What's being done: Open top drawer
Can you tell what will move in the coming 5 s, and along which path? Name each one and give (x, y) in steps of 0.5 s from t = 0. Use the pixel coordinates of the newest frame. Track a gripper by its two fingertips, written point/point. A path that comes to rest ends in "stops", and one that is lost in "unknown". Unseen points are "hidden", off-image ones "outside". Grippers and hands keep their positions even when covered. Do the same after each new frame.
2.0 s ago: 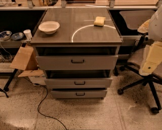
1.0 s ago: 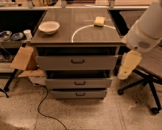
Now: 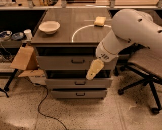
robot gripper with yellow fingers: (89, 78)/(98, 51) (90, 78)/(99, 52) (89, 76)/(97, 53) (87, 74)/(93, 53) (85, 73)/(90, 53) (83, 73)/(88, 53) (80, 73)/(85, 54) (78, 73)/(82, 54) (77, 73)/(81, 54) (79, 75)/(83, 56) (84, 79)/(86, 59)

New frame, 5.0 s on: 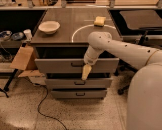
gray drawer with black handle: (77, 61) (77, 63) (77, 65) (77, 67) (77, 70) stops
robot gripper with yellow fingers: (84, 79)/(86, 59) (87, 83)/(89, 62) (93, 88)/(92, 66) (94, 87)/(93, 71) (95, 86)/(94, 75) (97, 85)/(96, 76) (99, 84)/(97, 70) (100, 82)/(97, 59) (96, 74)/(94, 60) (91, 67)/(91, 61) (89, 70)/(89, 67)

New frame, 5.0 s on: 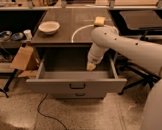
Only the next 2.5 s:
gray drawer with black handle: (76, 71) (76, 71) (76, 72) (76, 74) (76, 78) (76, 80)
robot gripper with yellow fingers: (89, 70)/(89, 67) (91, 75)/(91, 72) (94, 80)/(93, 76) (98, 84)/(96, 77) (100, 90)/(97, 73) (102, 93)/(97, 71)

